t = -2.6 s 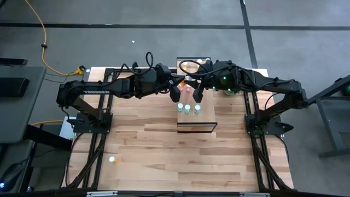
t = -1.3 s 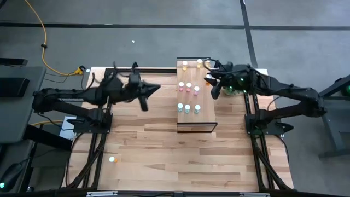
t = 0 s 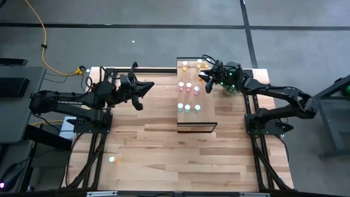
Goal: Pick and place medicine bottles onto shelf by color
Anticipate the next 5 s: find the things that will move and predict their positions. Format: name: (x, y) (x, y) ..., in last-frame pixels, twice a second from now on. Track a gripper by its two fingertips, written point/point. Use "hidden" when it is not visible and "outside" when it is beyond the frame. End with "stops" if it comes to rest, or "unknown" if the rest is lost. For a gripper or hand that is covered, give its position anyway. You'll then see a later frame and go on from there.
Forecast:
robot's left gripper: (154, 83)/(154, 83) (154, 81)/(154, 81) (153, 79)/(153, 79) (153, 79)/(153, 79) (153, 84)/(153, 84) (148, 85)/(148, 85) (148, 85)/(148, 85) (148, 85)/(148, 85) (148, 85)/(148, 85) (144, 76)/(145, 78) (125, 78)/(132, 82)
robot's right gripper: (198, 75)/(200, 72) (197, 76)/(199, 73) (197, 77)/(199, 73) (197, 77)/(201, 70) (206, 76)/(208, 70) (207, 95)/(206, 87) (206, 94)/(206, 92) stops

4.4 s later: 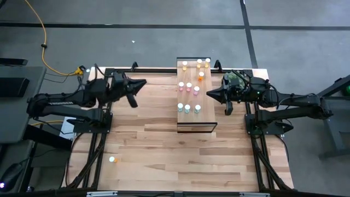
orange bottle with white cap: hidden hidden (122, 85) (122, 85) hidden hidden hidden hidden hidden (146, 76) (165, 75)
robot's left gripper: (146, 80)/(147, 81) (127, 75)/(134, 79) (121, 79)/(128, 83) (121, 81)/(128, 83) (116, 88)/(123, 86) (119, 86)/(126, 83) (118, 85)/(125, 83) (121, 85)/(125, 83) (123, 83)/(126, 82) (146, 73)/(149, 74) (180, 71)/(181, 74)

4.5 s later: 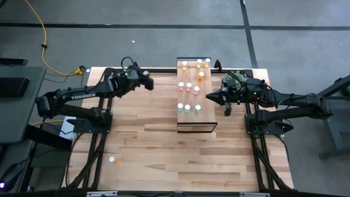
orange bottle with white cap: (146, 76) (165, 75) (184, 74) (193, 74) (193, 75) stops
robot's left gripper: (146, 73)/(149, 74) (180, 71)/(181, 74) (191, 69)/(192, 73) (194, 73)/(195, 77) (194, 74)/(195, 77) (193, 74)/(194, 77) (195, 76)/(196, 79) (195, 74)/(196, 79) (195, 70)/(198, 77) (196, 69)/(197, 76) (167, 90)/(167, 98)

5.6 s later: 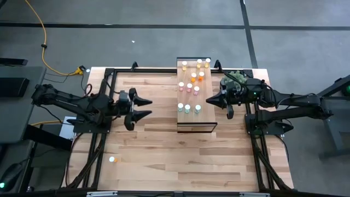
orange bottle with white cap: (113, 160) (113, 160) (113, 160) (113, 160) hidden hidden hidden hidden hidden (121, 145) (132, 126)
robot's left gripper: (153, 103)/(152, 112) (146, 116)/(146, 124) (112, 154)/(109, 162) (111, 156)/(110, 164) (114, 156)/(112, 165) (113, 155)/(112, 164) (112, 156)/(110, 165) (113, 155)/(112, 163) (113, 157)/(112, 162) (115, 148)/(115, 152) (140, 105)/(141, 109)

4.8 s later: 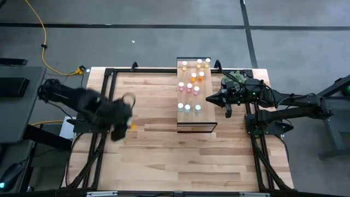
robot's left gripper: (129, 125)/(129, 129) (156, 73)/(158, 77) (174, 75)/(176, 78) (182, 74)/(183, 77) (181, 75)/(183, 78) (182, 76)/(183, 79) (181, 75)/(183, 80) (183, 73)/(186, 79) (184, 75)/(187, 81) (187, 66)/(191, 72) (189, 78)/(190, 82)

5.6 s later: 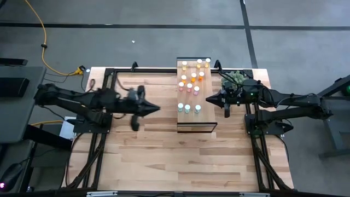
robot's left gripper: (162, 108)/(162, 108) (137, 106)/(137, 106) (128, 108)/(128, 108) (138, 110)/(138, 110) stops
robot's right gripper: (206, 100)/(206, 100) (205, 99)/(205, 99) (206, 101)/(206, 101) (206, 103)/(206, 103) (206, 108)/(206, 108) (224, 109)/(224, 109) (225, 117)/(225, 117) (220, 117)/(220, 117) stops

